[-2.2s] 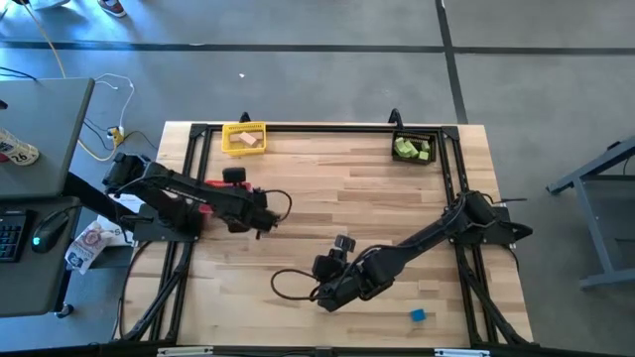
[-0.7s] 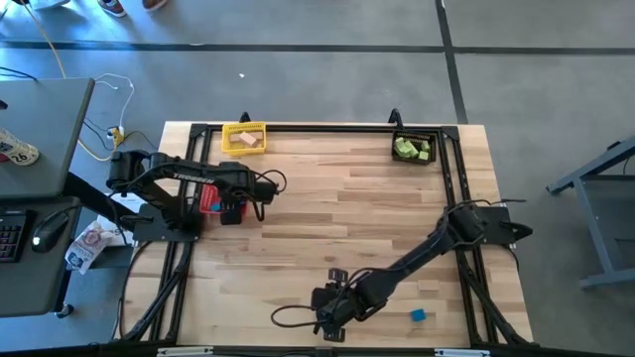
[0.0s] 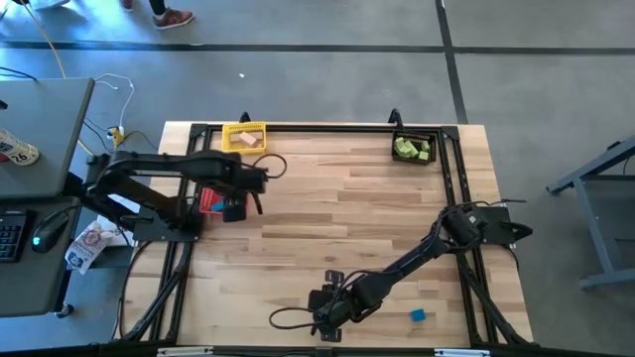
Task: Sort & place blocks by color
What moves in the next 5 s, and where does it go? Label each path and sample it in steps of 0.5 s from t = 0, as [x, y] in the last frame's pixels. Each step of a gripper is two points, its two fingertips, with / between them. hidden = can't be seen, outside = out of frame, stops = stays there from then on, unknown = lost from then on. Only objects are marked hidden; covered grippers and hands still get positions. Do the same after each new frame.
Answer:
plain wooden block: hidden hidden hidden hidden hidden [296, 254] [286, 227] [280, 210] [277, 207] stops
robot's left gripper: [238, 185]/[239, 196] [230, 178]/[232, 189] [229, 177]/[231, 188] [229, 177]/[231, 188] [237, 180]/[238, 191] [255, 188]/[253, 199] [260, 193]/[257, 204] [267, 194]/[262, 210] [278, 200]/[271, 216] [278, 201]/[272, 217] [277, 205]/[273, 216]
robot's right gripper: [318, 314]/[320, 301] [317, 312]/[318, 299] [318, 312]/[319, 300] [317, 310]/[319, 302] [309, 295]/[311, 288] [295, 264]/[298, 257] [286, 231]/[288, 224] [280, 216]/[282, 209] [279, 215]/[281, 208] [273, 215]/[275, 208] [273, 217]/[275, 209]

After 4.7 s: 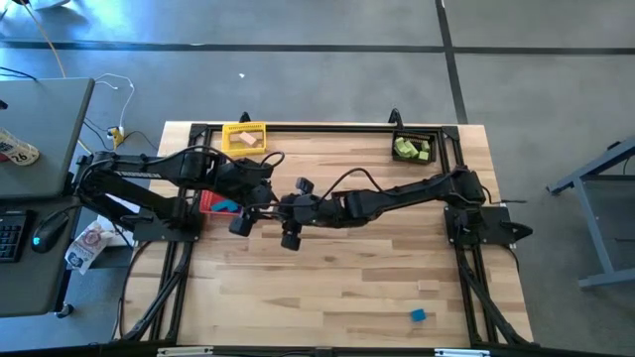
robot's left gripper: [278, 202]/[273, 217] [277, 207]/[273, 215] [277, 208]/[274, 215] [275, 204]/[273, 211] [264, 167]/[264, 173] [251, 133]/[253, 139] [249, 126]/[252, 131] [250, 129]/[253, 133] [254, 128]/[257, 134] [251, 128]/[257, 137] [255, 121]/[262, 132]
robot's right gripper: [273, 215]/[275, 208] [273, 217]/[275, 210] [273, 220]/[275, 210] [276, 222]/[281, 206] [301, 227]/[307, 212] [323, 234]/[330, 220] [349, 244]/[356, 230] [368, 265]/[373, 249] [392, 276]/[398, 261] [418, 291]/[425, 276] [426, 297]/[437, 283]

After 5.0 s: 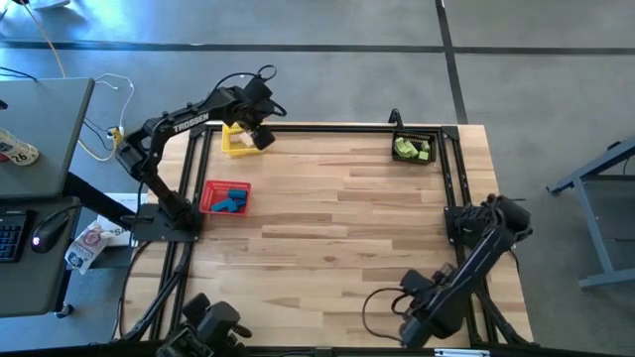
blue cube: hidden hidden hidden hidden hidden hidden hidden [370, 275] [345, 257] [324, 244] [321, 238]
robot's left gripper: [255, 121]/[262, 132] [268, 124]/[273, 136] [267, 125]/[273, 137] [267, 125]/[272, 137] [267, 125]/[272, 137] [267, 125]/[272, 137] [280, 140]/[283, 151] [299, 169]/[295, 180] [305, 199]/[297, 210] [306, 221]/[296, 231] [321, 216]/[315, 230]
robot's right gripper: [426, 297]/[437, 283] [431, 301]/[448, 295] [418, 314]/[435, 309] [413, 317]/[428, 312] [410, 315]/[425, 309] [417, 315]/[423, 313] [395, 299]/[401, 297] [366, 278]/[371, 274] [341, 252]/[345, 247] [323, 245]/[326, 239] [322, 242]/[325, 235]

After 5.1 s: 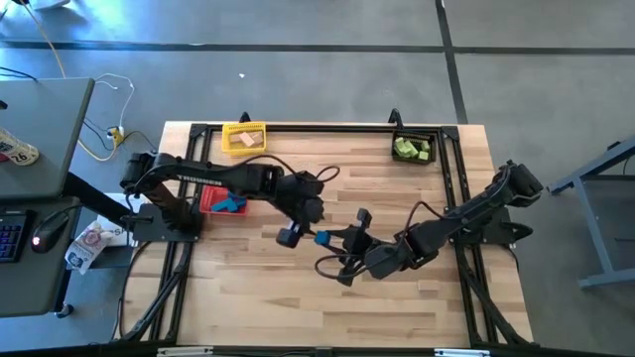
blue cube: [321, 237] [324, 233] [327, 228] hidden hidden hidden hidden hidden hidden [217, 194] [217, 194]
robot's left gripper: [323, 219]/[317, 233] [328, 227]/[321, 241] [333, 227]/[327, 240] [330, 230]/[326, 237] [302, 215]/[300, 222] [258, 183]/[257, 191] [227, 182]/[228, 189] [212, 191]/[213, 197] [216, 190]/[218, 199] [218, 189]/[219, 200] [241, 193]/[241, 205]
robot's right gripper: [323, 242]/[325, 235] [327, 235]/[330, 228] [327, 231]/[330, 224] [326, 236]/[329, 227] [333, 252]/[337, 236] [367, 259]/[372, 245] [393, 270]/[398, 256] [407, 278]/[413, 264] [419, 285]/[424, 270] [428, 291]/[432, 276] [431, 289]/[432, 273]

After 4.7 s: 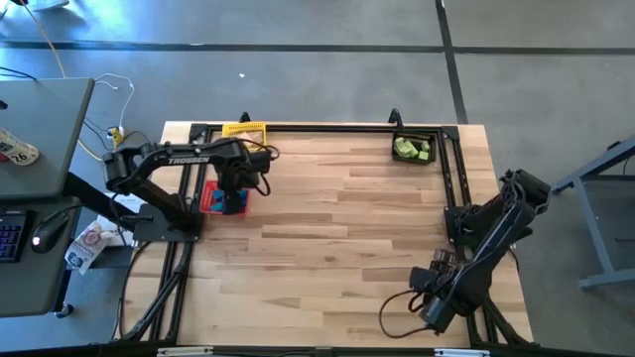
robot's left gripper: [226, 191]/[228, 202] [247, 196]/[246, 209] [248, 199]/[247, 212] [251, 199]/[250, 211] [252, 199]/[251, 211] [254, 199]/[253, 211] [254, 199]/[253, 211] [255, 199]/[253, 211] [260, 198]/[258, 210] [278, 195]/[276, 208] [305, 201]/[301, 213]
robot's right gripper: [428, 291]/[432, 275] [431, 289]/[431, 273] [431, 290]/[431, 274] [441, 282]/[442, 266] [445, 282]/[447, 270] [434, 290]/[435, 278] [430, 291]/[431, 275] [432, 294]/[433, 278] [431, 294]/[432, 283] [417, 291]/[419, 285] [374, 268]/[377, 263]

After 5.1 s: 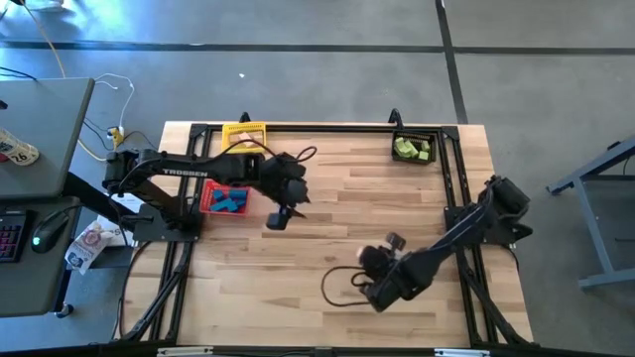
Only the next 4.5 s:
plain wooden block: [362, 254] [341, 234] [328, 229] [327, 228] [303, 210] hidden hidden hidden hidden [236, 143]
robot's left gripper: [309, 203]/[305, 216] [323, 213]/[318, 226] [328, 219]/[322, 233] [329, 220]/[325, 231] [314, 211]/[311, 219] [271, 151]/[272, 158] [247, 124]/[249, 130] [238, 128]/[241, 134] [238, 130]/[242, 140] [266, 138]/[270, 147]
robot's right gripper: [367, 262]/[370, 257] [342, 236]/[346, 230] [326, 232]/[330, 226] [323, 230]/[327, 224] [321, 237]/[329, 221] stops

